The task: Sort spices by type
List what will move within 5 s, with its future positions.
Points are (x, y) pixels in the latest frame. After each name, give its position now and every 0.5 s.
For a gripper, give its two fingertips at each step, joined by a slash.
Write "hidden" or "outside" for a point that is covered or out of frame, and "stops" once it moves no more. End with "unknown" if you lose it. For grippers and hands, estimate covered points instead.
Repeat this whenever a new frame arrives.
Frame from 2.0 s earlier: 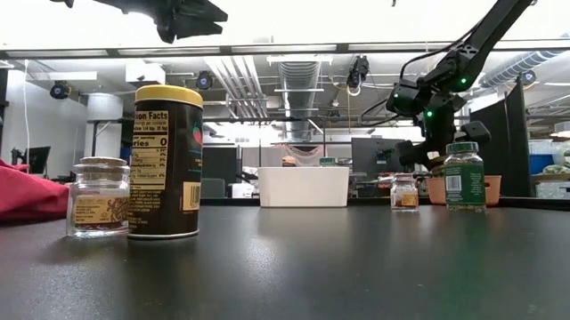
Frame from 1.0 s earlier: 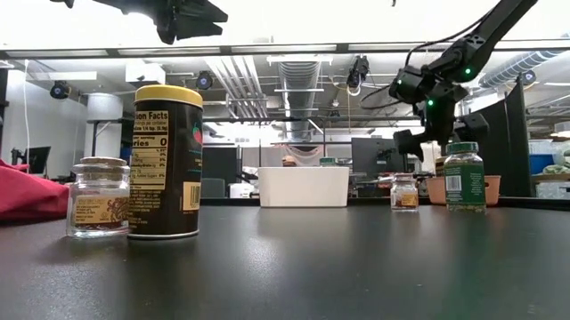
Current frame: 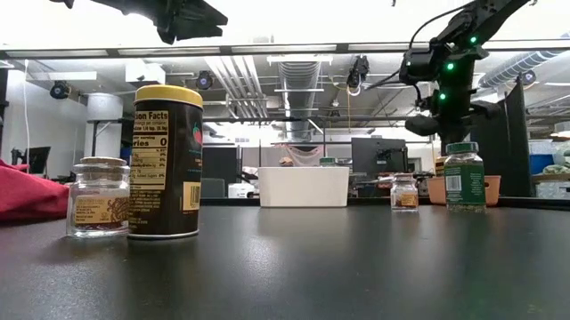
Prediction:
small glass spice jar with cork lid: (404, 192) (404, 192) (404, 192) (404, 192) (404, 192) (404, 192) (404, 192) (402, 193) (398, 193) (391, 193) (391, 193)
left gripper: (228, 20)/(223, 33) (228, 20)/(223, 33) (228, 20)/(223, 33) (228, 20)/(223, 33) (230, 24)/(224, 37) (235, 35)/(230, 47) (232, 28)/(230, 43) (232, 28)/(230, 43) (236, 30)/(235, 45) (250, 35)/(251, 50) (255, 37)/(256, 51)
right gripper: (443, 155)/(452, 153) (443, 162)/(451, 160) (443, 164)/(450, 163) (443, 162)/(450, 161) (430, 151)/(436, 150) (406, 129)/(411, 129) (407, 147)/(413, 147) (405, 164)/(411, 165) (401, 177)/(407, 177) (396, 176)/(400, 174) (393, 185)/(395, 180)

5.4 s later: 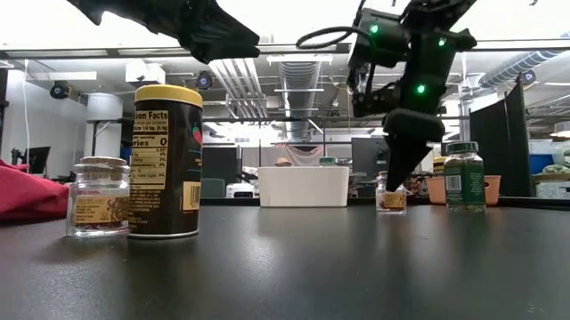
small glass spice jar with cork lid: (391, 193) (377, 179) (328, 121) (310, 99) (308, 89) (309, 90) (312, 94) (325, 116) (488, 196) hidden hidden
left gripper: (259, 39)/(260, 52) (264, 43)/(263, 57) (281, 69)/(279, 78) (299, 97)/(293, 101) (311, 102)/(303, 102) (311, 98)/(304, 99) (310, 88)/(303, 91) (300, 44)/(298, 51) (289, 55)/(287, 60) stops
right gripper: (390, 192)/(392, 185) (374, 183)/(377, 175) (325, 120)/(331, 115) (310, 98)/(316, 94) (305, 91)/(313, 87) (305, 90)/(315, 87) (308, 80)/(323, 83) (320, 47)/(324, 60) (342, 60)/(347, 84) (488, 91)/(517, 94) (568, 133)/(568, 129)

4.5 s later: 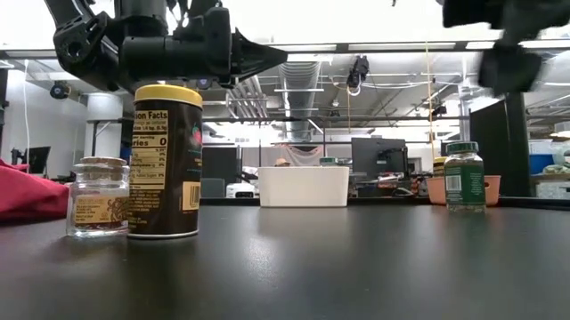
small glass spice jar with cork lid: hidden hidden hidden hidden hidden (351, 42) (317, 17) (313, 20) (311, 21) (307, 19) (288, 16)
left gripper: (288, 54)/(286, 60) (288, 54)/(286, 60) (289, 52)/(287, 59) (289, 52)/(287, 58) (288, 44)/(286, 51) (281, 13)/(281, 23) (286, 12)/(283, 14) (302, 22)/(294, 15) (315, 25)/(302, 17) (318, 25)/(303, 16) (294, 32)/(283, 9)
right gripper: (488, 91)/(517, 94) (568, 133)/(568, 129) (568, 182)/(568, 182) (568, 205)/(568, 214) (514, 170)/(532, 187) (330, 20)/(367, 58) (319, 0)/(319, 37) (313, 0)/(314, 42) (311, 0)/(308, 42) (311, 0)/(304, 37) (315, 0)/(311, 22)

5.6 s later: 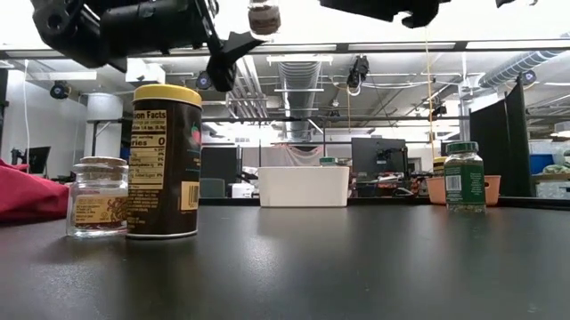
small glass spice jar with cork lid: (265, 12) (268, 7) (272, 3) (275, 4) (284, 13) (297, 29) (298, 35) (298, 36) (298, 37) (297, 38) (294, 40)
left gripper: (265, 41)/(258, 0) (271, 34)/(259, 0) (276, 30)/(261, 0) (278, 31)/(263, 0) (280, 30)/(271, 1) (291, 19)/(286, 8) (306, 10)/(297, 16) (307, 14)/(297, 19) (308, 17)/(297, 22) (307, 21)/(297, 24) (306, 25)/(295, 27)
right gripper: (319, 0)/(320, 4) (290, 13)/(297, 8) (267, 23)/(279, 13) (270, 24)/(282, 14) (282, 34)/(292, 24) (297, 51)/(306, 42) (298, 56)/(307, 47) stops

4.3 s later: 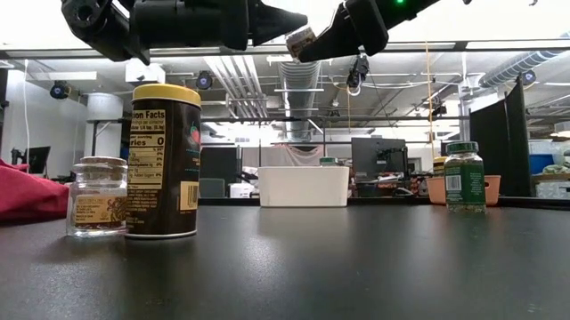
left gripper: (308, 20)/(297, 23) (306, 23)/(296, 26) (281, 50)/(269, 51) (209, 116)/(196, 117) (158, 138)/(144, 139) (143, 155)/(129, 157) (142, 156)/(128, 159) (136, 167)/(120, 169) (133, 175)/(116, 177) (132, 181)/(116, 182) (131, 182)/(115, 183)
right gripper: (298, 59)/(307, 50) (297, 58)/(307, 50) (300, 65)/(309, 60) (309, 85)/(315, 85) (317, 105)/(322, 107) (313, 108)/(318, 109) stops

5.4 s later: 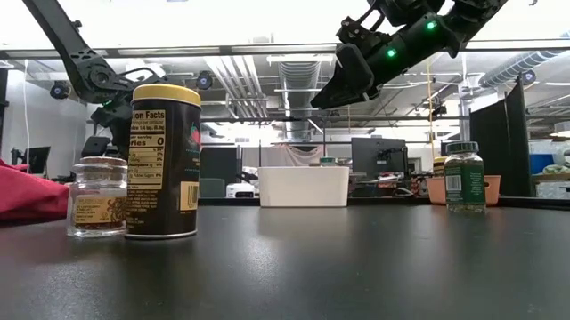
left gripper: (130, 182)/(114, 184) (130, 182)/(112, 183) (130, 181)/(110, 182) (133, 178)/(111, 180) (141, 166)/(120, 168) (149, 156)/(128, 157) (147, 166)/(125, 166) (148, 170)/(132, 170) (151, 170)/(141, 170) (169, 155)/(160, 155) (190, 136)/(181, 137)
right gripper: (311, 104)/(316, 106) (312, 99)/(317, 101) (313, 93)/(317, 96) (313, 93)/(317, 96) (313, 93)/(317, 95) (313, 92)/(317, 95) (313, 94)/(318, 97) (313, 94)/(318, 97) (313, 94)/(318, 97) (317, 101)/(322, 104) (322, 110)/(327, 112)

